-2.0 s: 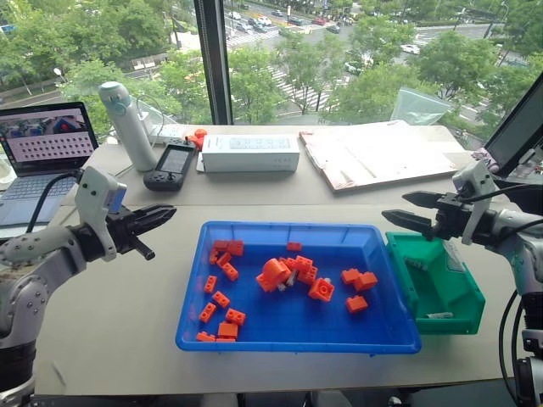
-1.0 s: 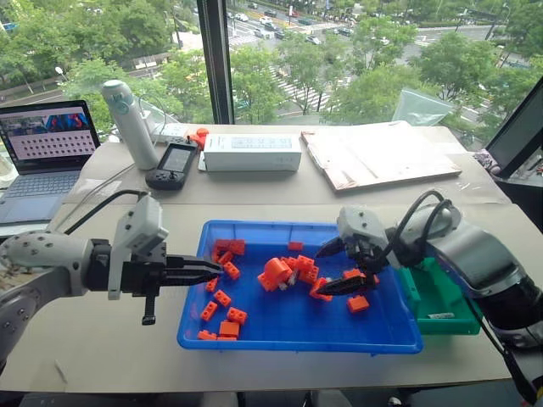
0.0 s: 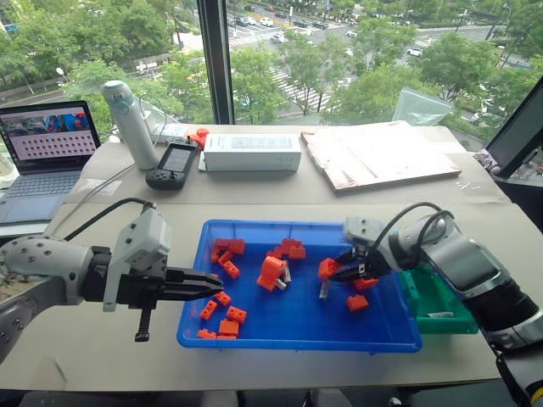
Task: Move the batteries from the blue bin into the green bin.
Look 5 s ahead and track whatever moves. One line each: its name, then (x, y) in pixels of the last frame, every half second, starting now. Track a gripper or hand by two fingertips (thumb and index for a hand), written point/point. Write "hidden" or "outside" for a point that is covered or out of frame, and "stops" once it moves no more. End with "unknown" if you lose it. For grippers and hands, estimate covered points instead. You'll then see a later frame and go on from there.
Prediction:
grey battery: (324, 289) (319, 280) (310, 276) (297, 272) (294, 271) (304, 271) (393, 228) (422, 261) (417, 276) hidden hidden
grey battery: (278, 282) (277, 277) (277, 277) (277, 277) (277, 277) (277, 277) (277, 277) (277, 277) (277, 277) (277, 277) (284, 272)
square orange brick: (329, 270) (350, 242) hidden (350, 242) (350, 242) hidden (352, 242) (352, 242) (352, 242) hidden (352, 242)
left gripper: (222, 283)/(223, 288) (222, 282)/(224, 288) (222, 281)/(223, 287) (220, 282)/(222, 288) (219, 284)/(220, 290) (220, 283)/(221, 289) (232, 275)/(234, 281) (242, 272)/(243, 277) (239, 273)/(240, 278) (225, 278)/(227, 283) (221, 276)/(222, 282)
right gripper: (333, 261)/(328, 277) (356, 219)/(348, 248) (321, 254)/(319, 286) (312, 260)/(304, 290) (301, 260)/(289, 289) (304, 261)/(294, 285) (390, 220)/(377, 240) (436, 233)/(421, 259) (350, 237)/(344, 272) (298, 258)/(290, 291) (298, 261)/(283, 285)

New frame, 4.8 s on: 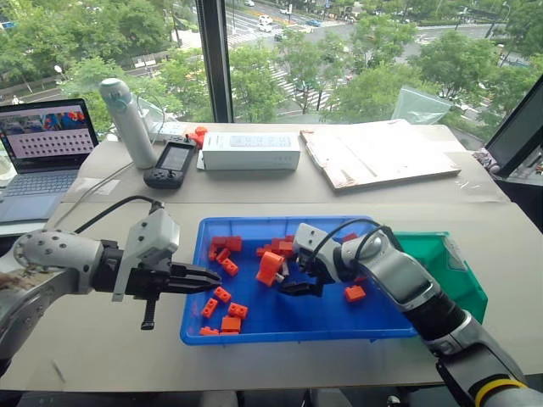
grey battery: (277, 277) (296, 265) (316, 252) (363, 229) (432, 232) (429, 255) hidden hidden hidden hidden hidden
grey and black battery: (284, 267) (282, 264) (280, 262) (278, 260) (278, 260) (278, 260) (278, 260) (278, 260) (275, 260) (298, 253) (340, 240)
large rounded orange brick: (270, 268) (257, 266) (245, 264) (238, 263) stops
square orange brick: (288, 249) (286, 248) (284, 247) (283, 247) (283, 247) (283, 247) (283, 247) (283, 247) (276, 247) stops
small orange brick: (278, 245) (277, 244) (276, 243) (276, 242) (276, 242) (276, 242) (276, 242) (276, 242) (270, 242) stops
left gripper: (221, 277)/(221, 283) (223, 275)/(223, 281) (224, 273)/(225, 279) (232, 267)/(233, 272) (241, 263)/(242, 269) (246, 267)/(247, 272) (230, 270)/(231, 275) (219, 270)/(220, 276) (216, 270)/(216, 276) (222, 265)/(223, 271) (233, 258)/(234, 264)
right gripper: (295, 261)/(278, 289) (303, 260)/(290, 280) (311, 258)/(302, 270) (344, 247)/(338, 253) (415, 249)/(407, 256) (447, 227)/(431, 251) (333, 230)/(326, 264) (301, 248)/(297, 281) (288, 252)/(282, 284) (308, 246)/(301, 273) (350, 236)/(343, 254)
human hand: outside outside outside outside outside outside (0, 222)/(8, 224) (0, 205)/(11, 199) (0, 205)/(12, 198) (1, 202)/(15, 194) (2, 193)/(19, 182)

